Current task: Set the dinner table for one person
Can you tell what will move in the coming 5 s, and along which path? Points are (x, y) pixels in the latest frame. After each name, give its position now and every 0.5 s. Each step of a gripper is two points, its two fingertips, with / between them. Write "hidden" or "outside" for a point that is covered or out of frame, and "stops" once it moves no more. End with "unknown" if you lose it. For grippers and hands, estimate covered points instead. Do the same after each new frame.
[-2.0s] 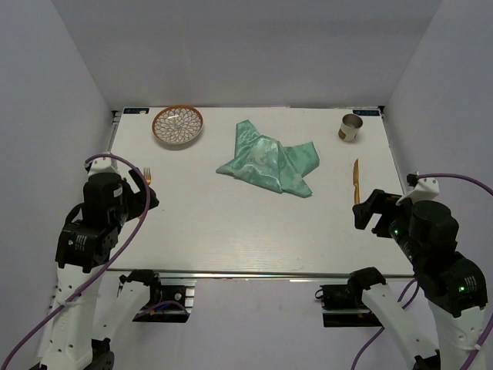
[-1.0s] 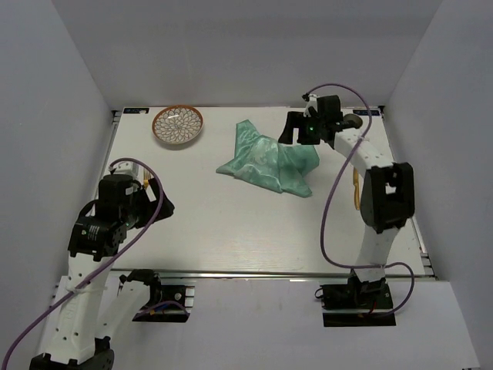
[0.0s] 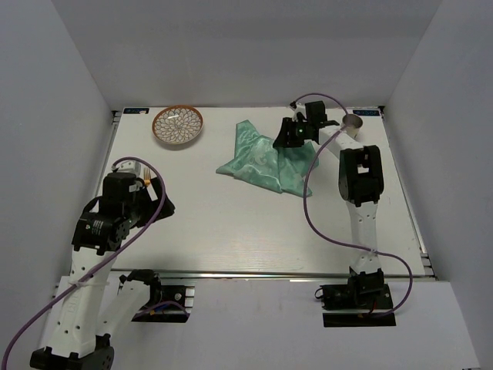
green satin placemat: (268, 160) (268, 166) (266, 175) (264, 182) (264, 182) (264, 182) (264, 182) (265, 182) (266, 183) (267, 166) (270, 203)
robot's left gripper: (147, 214)/(173, 205) (147, 214)/(173, 205) (157, 212)/(181, 204) (173, 205)/(194, 194) (200, 194)/(216, 180) (212, 186)/(226, 172) (221, 180)/(221, 180) (224, 183)/(224, 183) (220, 184)/(220, 184) (174, 139)/(174, 139) (181, 130)/(181, 130)
robot's right gripper: (274, 145)/(280, 145) (274, 148)/(274, 148) (257, 209)/(262, 203) (283, 218)/(301, 221) (299, 215)/(317, 228) (296, 213)/(313, 226) (297, 214)/(312, 227) (291, 205)/(294, 209) (299, 213)/(299, 213) (343, 189)/(343, 189) (358, 150)/(358, 150)

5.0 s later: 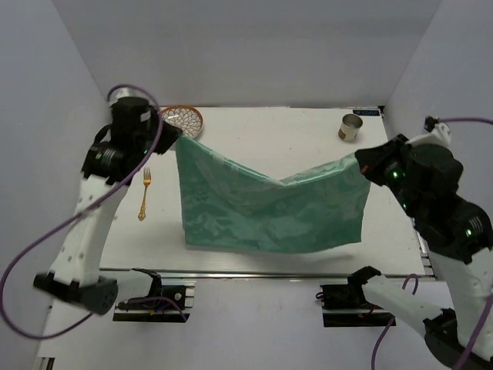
green satin placemat: (270, 204) (270, 140) (269, 163) (259, 194) stops
robot's left gripper: (181, 130)/(181, 130) (190, 77)/(190, 77) (193, 152)/(193, 152) (175, 205)/(191, 195) (189, 208)/(206, 193) (191, 223)/(207, 207) (180, 176)/(199, 161) (182, 175)/(202, 163) (178, 152)/(194, 144) (179, 159)/(190, 153) (185, 158)/(187, 157)
robot's right gripper: (358, 150)/(358, 150) (340, 94)/(340, 94) (333, 169)/(333, 169) (320, 202)/(341, 210) (303, 205)/(325, 211) (307, 194)/(329, 197) (309, 196)/(331, 201) (301, 189)/(322, 194) (300, 197)/(319, 198) (301, 200)/(320, 201) (301, 202)/(320, 202)

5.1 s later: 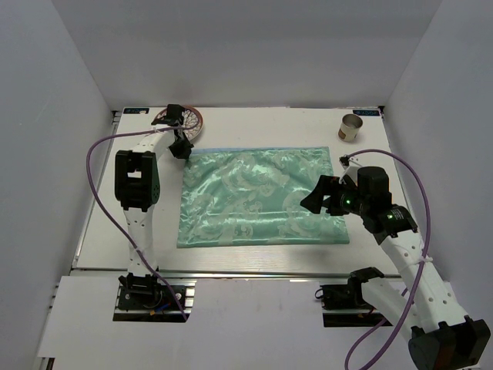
robot's left gripper: (186, 157)/(186, 157) (185, 146)/(185, 146) (187, 148)/(187, 148) (189, 150)/(189, 150) (190, 148)/(190, 148) (190, 157)/(190, 157) (187, 161)/(190, 159) (182, 152)/(191, 148) (173, 147)/(191, 135) (158, 146)/(169, 127) (170, 146)/(173, 138)
robot's right gripper: (301, 202)/(320, 202) (301, 203)/(320, 204) (308, 196)/(328, 203) (314, 167)/(334, 177) (319, 151)/(336, 160) (314, 150)/(330, 158) (309, 149)/(326, 157) (306, 160)/(323, 168) (305, 160)/(322, 167) (302, 182)/(318, 186) (300, 187)/(313, 189)

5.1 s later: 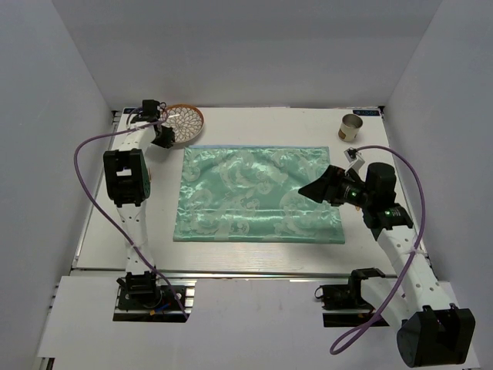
patterned plate with brown rim: (179, 124) (182, 126) (212, 147) (249, 171) (263, 184) (260, 189) stops
metal cup: (350, 127) (350, 127) (350, 127) (350, 127) (350, 127) (350, 127) (350, 127) (350, 127) (350, 126) (342, 127) (323, 138)
robot's left gripper: (172, 144)/(173, 141) (174, 141)/(174, 140) (182, 129)/(183, 128) (230, 174)/(230, 174) (238, 188)/(239, 188) (234, 195)/(241, 191) (210, 168)/(229, 157) (168, 195)/(192, 186) (164, 197)/(189, 191) (167, 198)/(192, 192) (156, 200)/(182, 193)
robot's right gripper: (299, 189)/(312, 191) (299, 193)/(312, 196) (301, 207)/(314, 210) (311, 196)/(326, 199) (313, 203)/(329, 206) (313, 206)/(330, 209) (316, 196)/(334, 205) (351, 136)/(366, 154) (352, 122)/(366, 137) (354, 130)/(355, 130) (331, 114)/(332, 114)

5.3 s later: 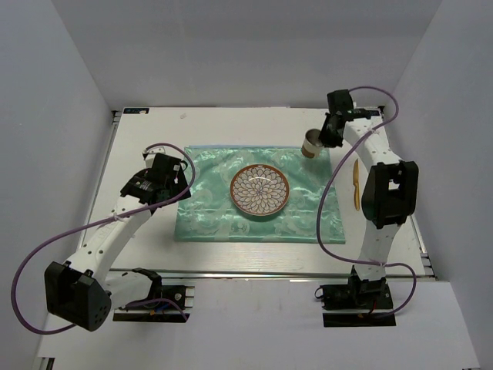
metal cup: (313, 143) (313, 149) (310, 156) stops
gold knife: (356, 184) (356, 184) (356, 184) (356, 184) (356, 184) (356, 184) (356, 184) (356, 184) (357, 186) (345, 198) (329, 208)
robot's right gripper: (324, 145)/(325, 145) (324, 150)/(325, 150) (320, 154)/(324, 155) (315, 137)/(337, 145) (349, 180)/(373, 190) (349, 179)/(371, 188) (349, 196)/(366, 202) (349, 192)/(366, 198) (355, 194)/(355, 194) (348, 198)/(350, 198) (328, 217)/(329, 218)

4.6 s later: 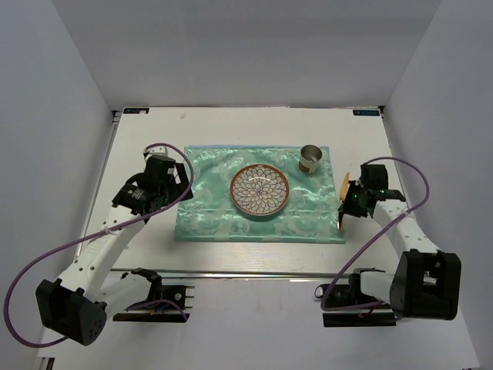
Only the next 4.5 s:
gold knife: (343, 201) (325, 210) (322, 204) stops
gold fork: hidden hidden hidden hidden (145, 193) (145, 193) (148, 192) (168, 176) (193, 201) (194, 203)
robot's left gripper: (161, 197)/(187, 191) (161, 197)/(186, 191) (160, 197)/(186, 191) (157, 199)/(183, 191) (139, 204)/(161, 193) (134, 203)/(154, 191) (146, 197)/(146, 197) (169, 171)/(169, 171) (194, 202)/(194, 202) (195, 202)/(195, 202)
robot's right gripper: (341, 210)/(343, 210) (324, 218)/(326, 218) (323, 212)/(324, 212) (311, 203)/(333, 207) (303, 194)/(323, 195) (294, 208)/(310, 206) (294, 204)/(310, 200) (297, 208)/(313, 203) (302, 215)/(318, 210) (302, 217)/(319, 213)

